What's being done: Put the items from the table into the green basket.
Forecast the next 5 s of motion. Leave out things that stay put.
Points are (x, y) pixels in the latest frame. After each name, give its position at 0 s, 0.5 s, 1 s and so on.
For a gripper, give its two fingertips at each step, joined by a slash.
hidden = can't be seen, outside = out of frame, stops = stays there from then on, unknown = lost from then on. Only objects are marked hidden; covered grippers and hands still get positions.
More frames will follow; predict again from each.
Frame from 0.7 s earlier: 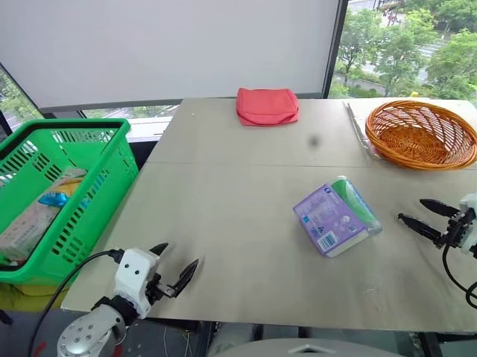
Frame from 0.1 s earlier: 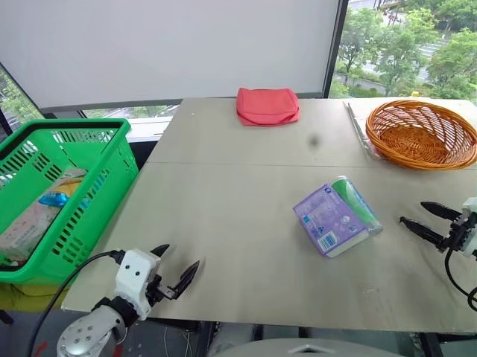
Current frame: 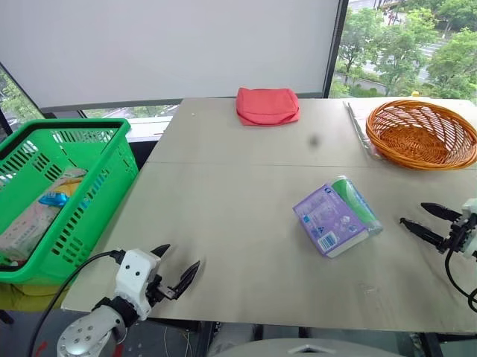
purple tissue pack: (330, 221) (319, 218) (307, 215) (302, 215) (308, 219) (268, 169) (156, 114) (20, 107) (38, 168) (23, 224) (18, 235)
green and blue cylindrical roll: (355, 207) (341, 202) (328, 196) (325, 190) (338, 181) (343, 181) (359, 190) (386, 204) hidden (381, 203) (370, 197)
left gripper: (170, 245)/(200, 260) (213, 222)/(236, 242) (256, 200)/(272, 223) (283, 190)/(293, 210) (286, 197)/(292, 204) (242, 156)/(247, 160) (138, 119)/(144, 123) (15, 131)/(22, 135) (6, 154)/(20, 157) (57, 118)/(99, 117) (204, 118)/(236, 122)
right gripper: (420, 204)/(400, 219) (422, 212)/(408, 236) (424, 221)/(415, 253) (423, 223)/(418, 260) (418, 217)/(413, 253) (390, 192)/(385, 226) (334, 157)/(329, 189) (273, 131)/(265, 161) (271, 131)/(258, 160) (289, 132)/(274, 160) (330, 146)/(311, 170)

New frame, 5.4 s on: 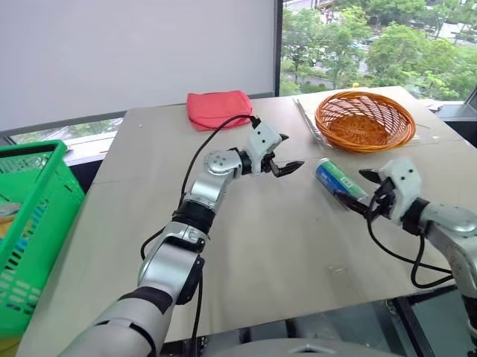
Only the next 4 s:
green and blue cylindrical roll: (342, 184) (338, 181) (328, 181) (291, 166) (263, 153) (232, 141) (133, 87) hidden hidden
left gripper: (288, 137)/(304, 162) (236, 164)/(247, 193) (229, 163)/(244, 187) (241, 150)/(258, 158) (245, 140)/(258, 139) (218, 122)/(233, 116) (98, 90)/(123, 84) (5, 146)/(34, 149) (66, 134)/(107, 133)
right gripper: (359, 171)/(333, 193) (353, 184)/(335, 200) (342, 180)/(325, 191) (312, 167)/(293, 179) (289, 156)/(269, 170) (285, 155)/(268, 173) (289, 144)/(278, 174) (281, 135)/(274, 171) (297, 150)/(287, 181)

